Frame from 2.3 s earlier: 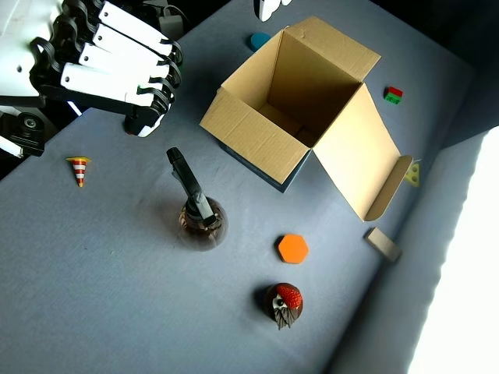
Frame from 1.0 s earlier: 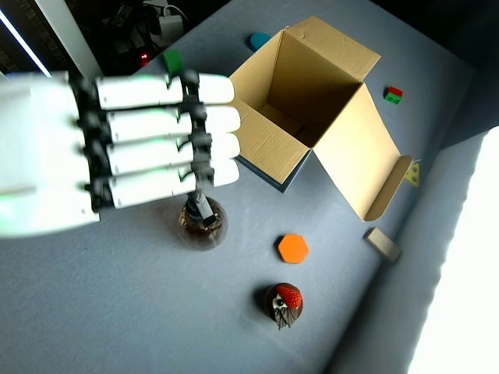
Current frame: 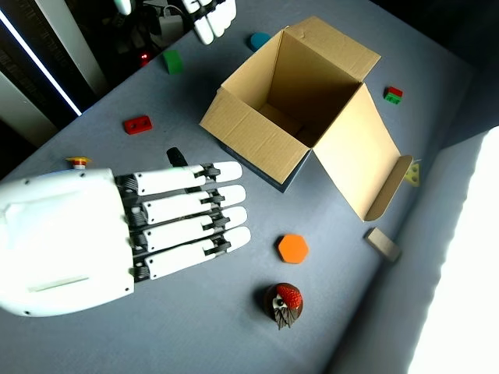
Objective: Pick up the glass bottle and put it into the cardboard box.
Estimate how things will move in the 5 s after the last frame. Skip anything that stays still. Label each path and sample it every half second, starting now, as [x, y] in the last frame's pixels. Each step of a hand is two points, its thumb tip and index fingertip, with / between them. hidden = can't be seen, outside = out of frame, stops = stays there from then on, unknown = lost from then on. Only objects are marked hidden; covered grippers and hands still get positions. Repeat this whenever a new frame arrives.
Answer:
glass spray bottle with black nozzle: [198, 207] [198, 207] [198, 207] [198, 207] [198, 207] [198, 207] [196, 208] [195, 208] [197, 191] [201, 161] [208, 130]
left robot hand: [133, 195]/[242, 170] [142, 206]/[257, 187] [152, 209]/[264, 189] [160, 208]/[267, 188] [165, 207]/[266, 189] [171, 207]/[264, 191] [174, 208]/[245, 196] [176, 206]/[227, 198] [177, 185]/[234, 177] [178, 149]/[243, 141] [182, 114]/[246, 105]
right robot hand: [126, 13]/[208, 43] [117, 28]/[197, 56] [120, 37]/[197, 63] [123, 49]/[199, 72] [127, 58]/[201, 80] [131, 67]/[204, 88] [136, 72]/[209, 93] [143, 76]/[214, 97] [147, 76]/[216, 99] stops

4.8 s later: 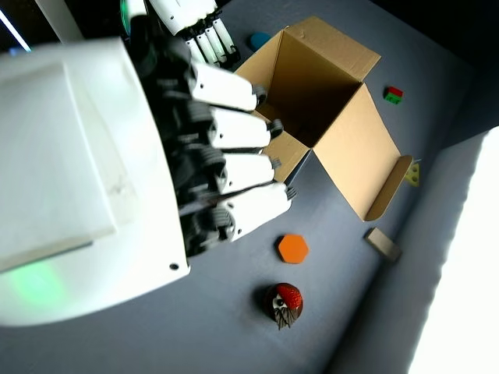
glass spray bottle with black nozzle: [204, 142] [221, 111] [248, 81] [269, 65] [285, 64] [297, 66] [297, 79] [294, 87] [278, 86] [265, 79] [265, 79]
left robot hand: [179, 127]/[246, 118] [195, 89]/[256, 77] [225, 48]/[282, 32] [251, 28]/[305, 14] [265, 31]/[318, 18] [277, 35]/[328, 25] [278, 48]/[330, 39] [275, 57]/[325, 48] [269, 48]/[355, 25] [234, 31]/[339, 8] [148, 101]/[232, 123]
right robot hand: [146, 73]/[217, 99] [146, 73]/[217, 99] [146, 73]/[217, 99] [147, 73]/[217, 99] [148, 73]/[217, 99] [150, 73]/[218, 99] [154, 73]/[219, 99] [156, 73]/[220, 99] [154, 73]/[219, 98] [146, 69]/[216, 94] [133, 57]/[209, 84]

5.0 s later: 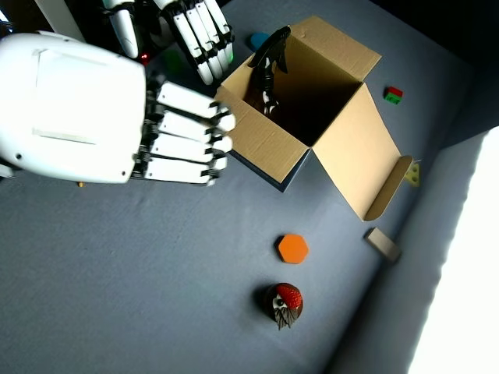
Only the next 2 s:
left robot hand: [148, 101]/[232, 123] [143, 91]/[181, 157] [138, 101]/[161, 148] [132, 111]/[141, 140] [129, 117]/[129, 135]
right robot hand: [133, 57]/[209, 84] [119, 37]/[195, 69] [129, 27]/[187, 45] [140, 16]/[178, 21] [146, 10]/[173, 7]

